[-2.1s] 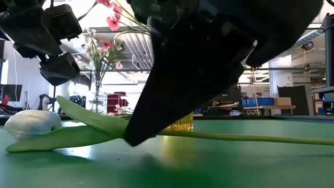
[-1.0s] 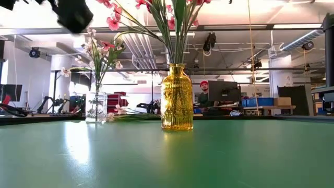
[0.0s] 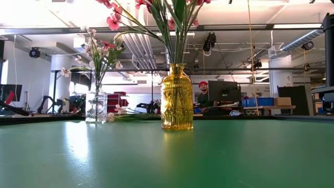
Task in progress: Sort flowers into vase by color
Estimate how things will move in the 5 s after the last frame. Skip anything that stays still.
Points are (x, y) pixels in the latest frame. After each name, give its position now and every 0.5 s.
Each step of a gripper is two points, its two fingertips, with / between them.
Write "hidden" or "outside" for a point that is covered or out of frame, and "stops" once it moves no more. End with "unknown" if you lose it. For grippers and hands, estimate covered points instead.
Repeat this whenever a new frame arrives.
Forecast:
white tulip with green stem: hidden hidden hidden hidden (76, 33) (78, 34) (79, 34) (81, 35) (82, 37) (84, 38) (86, 39)
robot's left gripper: outside outside outside outside outside (82, 12)/(82, 12) (84, 13)/(84, 13) (88, 10)/(88, 10) (88, 22)/(88, 22) (85, 29)/(85, 29) (91, 24)/(91, 24)

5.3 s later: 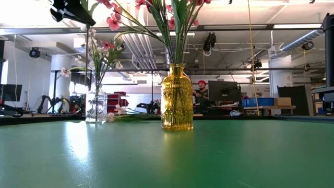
white tulip with green stem: (87, 40) (94, 38) (102, 37) (100, 38) (101, 44) (103, 51) (103, 57) (103, 60) (102, 62) stops
robot's left gripper: (93, 25)/(93, 25) (99, 20)/(99, 20) (106, 19)/(106, 19) (104, 19)/(104, 19) (108, 29)/(108, 29) (108, 36)/(108, 36) (108, 42)/(108, 42) (107, 47)/(107, 47) (107, 52)/(107, 52) (107, 54)/(107, 54) (101, 54)/(104, 53)

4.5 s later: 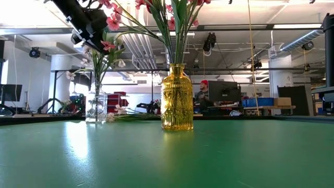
white tulip with green stem: (102, 63) (104, 63) (107, 61) (108, 60) stops
bunch of small white flowers: (97, 66) (96, 66) (90, 64) (83, 61) (76, 55) (71, 48) (68, 46) (74, 48) (78, 50) (82, 49) (86, 42)
robot's left gripper: (107, 54)/(107, 54) (101, 54)/(104, 53) (99, 46)/(104, 43) (98, 37)/(103, 33) (98, 25)/(102, 20) (99, 4)/outside (96, 5)/outside (108, 17)/(109, 9) (113, 29)/(113, 16) (110, 16)/(102, 2) outside
robot's right gripper: outside outside outside outside outside (206, 3)/(212, 9) (203, 13)/(209, 18) (203, 15)/(209, 19) (203, 15)/(209, 20) (199, 7)/(205, 12) (196, 2)/(201, 7)

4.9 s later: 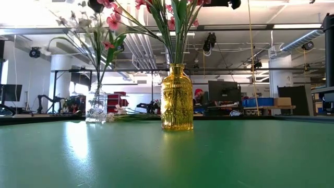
bunch of small white flowers: (86, 42) (85, 43) (84, 44) (84, 46) (84, 56) (84, 57) (84, 57) (85, 58) (82, 48) (78, 34) (76, 12)
robot's left gripper: outside outside outside (112, 12)/outside (109, 29)/(99, 17) (106, 34)/(97, 23) (105, 35)/(95, 25) (107, 39)/(97, 27) (109, 24)/(106, 6) (109, 7)/outside outside
robot's right gripper: (197, 4)/(202, 9) outside outside outside outside outside outside outside outside outside outside

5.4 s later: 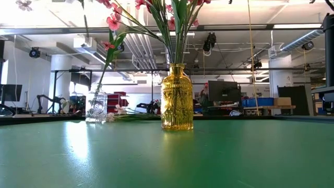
bunch of small white flowers: (79, 7) hidden hidden (112, 6) (119, 10) (123, 14) (126, 16) (128, 16) hidden hidden hidden

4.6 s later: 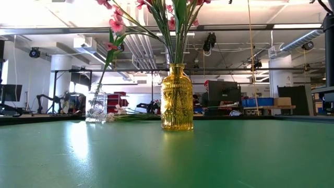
bunch of small white flowers: hidden hidden hidden hidden (108, 9) (105, 13) (111, 16) (91, 14) (74, 9) (74, 11) (78, 17)

